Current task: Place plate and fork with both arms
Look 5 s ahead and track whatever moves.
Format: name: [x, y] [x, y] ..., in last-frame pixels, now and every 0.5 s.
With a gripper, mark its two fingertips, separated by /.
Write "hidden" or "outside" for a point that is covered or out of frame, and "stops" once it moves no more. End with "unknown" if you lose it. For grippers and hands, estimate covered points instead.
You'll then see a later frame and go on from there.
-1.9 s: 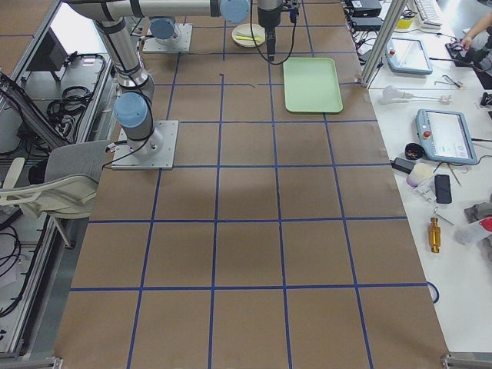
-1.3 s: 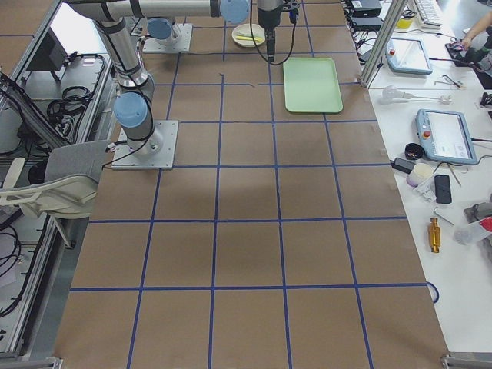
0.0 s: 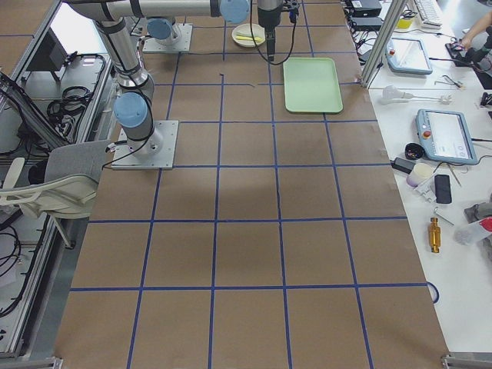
robot's left gripper: outside outside outside outside outside [250, 3]/[249, 8] [246, 17]/[245, 19] [245, 21]/[244, 24] [245, 25]/[244, 27] stops

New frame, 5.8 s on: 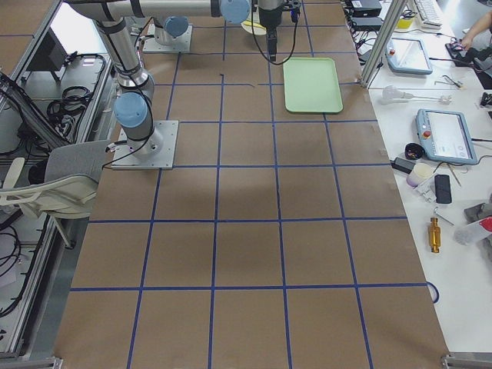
cream round plate: [258, 22] [274, 30] [291, 38] [306, 47] [309, 60] [311, 72] stops
yellow fork: [256, 25] [273, 34] [289, 43] [304, 52] [307, 65] [310, 76] stops
pale green spoon: [254, 22] [271, 31] [288, 39] [302, 48] [305, 61] [307, 72] stops
robot's left gripper: [252, 15]/[252, 15] [262, 11]/[262, 11] [283, 17]/[283, 17] [298, 36]/[298, 36] [302, 53]/[302, 53] [302, 63]/[302, 63] [301, 65]/[302, 66] [298, 48]/[304, 52] [290, 18]/[294, 26] outside/[284, 5] outside
robot's right gripper: [272, 46]/[273, 61] [272, 46]/[273, 61] [272, 46]/[273, 61] [272, 46]/[273, 61] [272, 46]/[272, 61] [271, 46]/[272, 61] [271, 46]/[272, 61] [272, 46]/[273, 61] [271, 46]/[272, 60] [280, 44]/[281, 59] [303, 53]/[305, 66]

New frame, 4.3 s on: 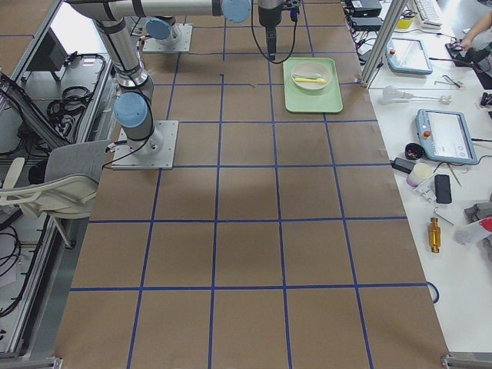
robot's left gripper: [285, 5]/[288, 13] outside outside outside outside outside outside outside outside/[261, 3] stops
robot's right gripper: [273, 45]/[274, 60] [298, 46]/[300, 60] [305, 64]/[305, 76] [305, 69]/[305, 78] [306, 74]/[306, 81] [305, 76]/[306, 82] [305, 77]/[305, 83] stops

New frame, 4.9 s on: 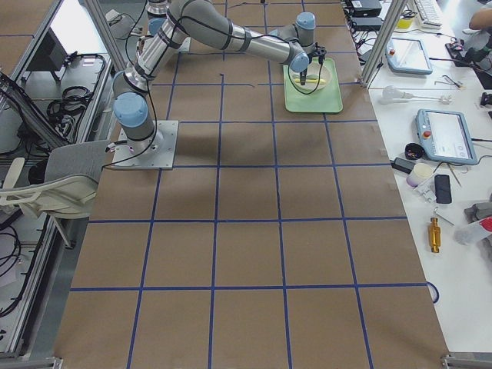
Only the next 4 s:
yellow fork: [310, 80] [310, 79] [314, 81] [316, 84] [313, 90] [311, 95] stops
robot's left gripper: outside/[261, 5] outside/[262, 5] outside/[262, 4] outside outside outside outside outside outside
robot's right gripper: [303, 80]/[303, 85] [303, 81]/[303, 84] [306, 77]/[306, 80] [309, 86]/[309, 89] [303, 95]/[303, 98] [301, 95]/[302, 102] [295, 82]/[298, 94] [289, 58]/[293, 71] [274, 46]/[278, 58]

